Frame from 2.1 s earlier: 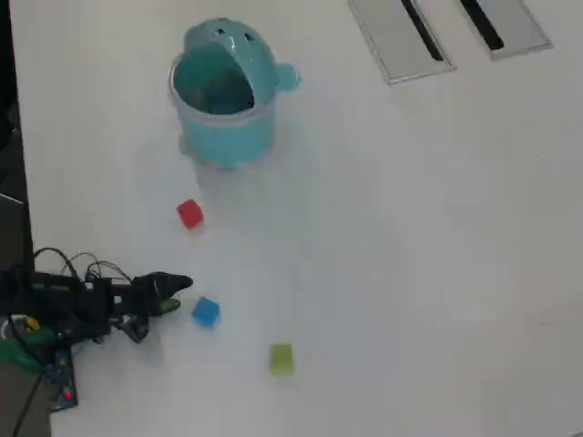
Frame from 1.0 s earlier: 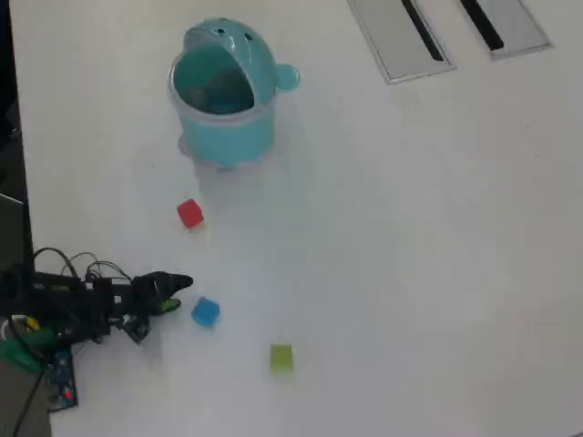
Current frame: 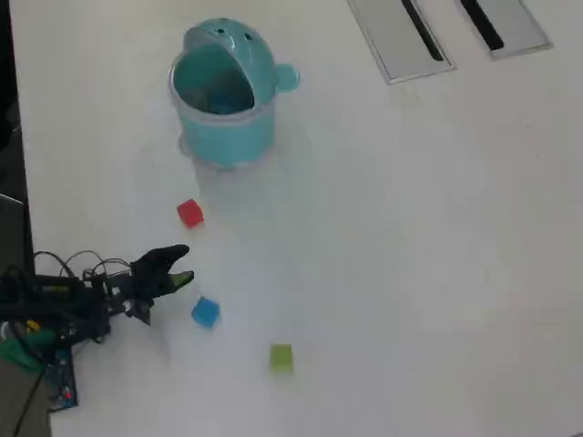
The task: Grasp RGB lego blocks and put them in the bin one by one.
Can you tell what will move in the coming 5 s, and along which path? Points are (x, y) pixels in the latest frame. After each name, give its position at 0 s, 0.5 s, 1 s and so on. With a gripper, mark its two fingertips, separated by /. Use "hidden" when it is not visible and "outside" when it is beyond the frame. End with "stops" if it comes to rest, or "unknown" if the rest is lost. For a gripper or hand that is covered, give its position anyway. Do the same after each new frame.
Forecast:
red block: (190, 214) (190, 214) (190, 214) (190, 214) (190, 214) (190, 214) (190, 214) (190, 214) (190, 213) (191, 212) (186, 201)
gripper: (191, 249)/(192, 267) (179, 229)/(187, 248) (161, 210)/(176, 229) (154, 202)/(171, 220) (150, 197)/(167, 209) (142, 190)/(160, 197) (148, 193)/(166, 200) (167, 208)/(183, 216) (177, 205)/(193, 213) (182, 203)/(197, 211) (181, 200)/(192, 205)

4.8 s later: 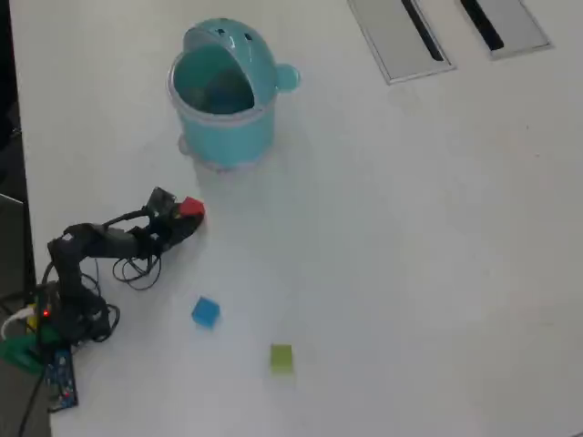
red block: (191, 209) (179, 188) (154, 137) (144, 98) (157, 60) (201, 68) (226, 109) stops
gripper: (185, 203)/(196, 208) (173, 181)/(184, 186) (147, 128)/(161, 132) (126, 82)/(141, 85) (150, 48)/(165, 51) (187, 45)/(204, 52) (191, 63)/(210, 71) (227, 120)/(243, 133) (256, 180)/(266, 200) (288, 251)/(291, 275) (290, 306)/(289, 330)

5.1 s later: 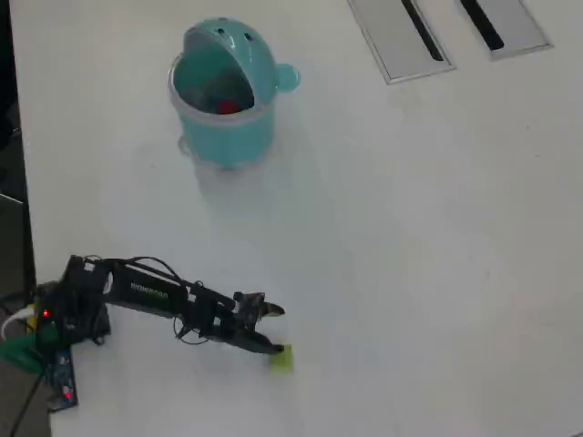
green block: (281, 359) (281, 359) (282, 361) (287, 364) (285, 334) (261, 270) (220, 213) (183, 174) (154, 119) (175, 87) (196, 77)
gripper: (290, 313)/(288, 337) (292, 338)/(289, 362) (287, 350)/(284, 371) (296, 357)/(292, 373) (299, 321)/(296, 337) (270, 255)/(271, 270) (225, 200)/(232, 213) (184, 165)/(195, 175) (146, 108)/(161, 115) (171, 72)/(185, 78) (197, 60)/(211, 65)

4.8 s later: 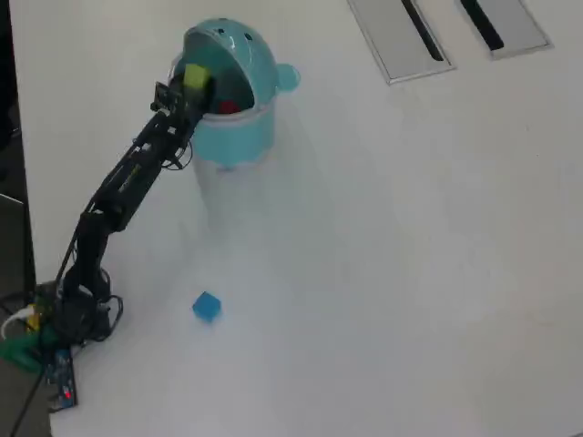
blue block: (207, 307) (207, 307) (207, 307) (207, 307) (207, 307) (207, 307) (207, 306) (208, 304) (206, 285) (196, 248) (141, 154)
gripper: (194, 63)/(208, 69) (195, 63)/(211, 69) (210, 105)/(227, 115) (210, 152)/(225, 166) (236, 228)/(244, 247) (227, 275)/(233, 294) (205, 290)/(212, 308) (208, 295)/(216, 313) (222, 286)/(225, 299) (206, 233)/(211, 246) (146, 134)/(159, 144)

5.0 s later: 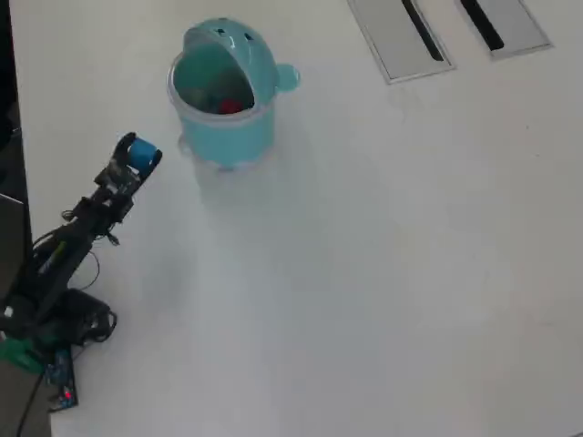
blue block: (141, 154) (178, 119) (215, 84) hidden hidden hidden hidden hidden hidden hidden hidden
gripper: (146, 134)/(159, 144) (154, 71)/(169, 77) (211, 58)/(225, 66) (203, 64)/(222, 73) (182, 63)/(202, 73) (164, 54)/(186, 66) (151, 81)/(172, 93) (132, 112)/(154, 126) (142, 128)/(162, 146) (177, 156)/(189, 179) (207, 197)/(212, 218)

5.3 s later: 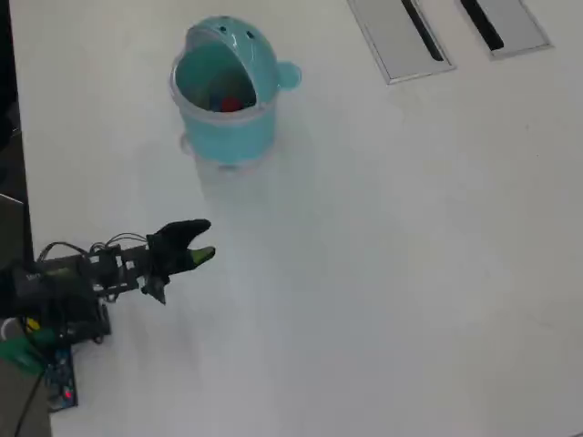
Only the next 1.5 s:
gripper: (214, 222)/(217, 240) (207, 248)/(207, 264) (196, 260)/(197, 274) (197, 270)/(192, 285)

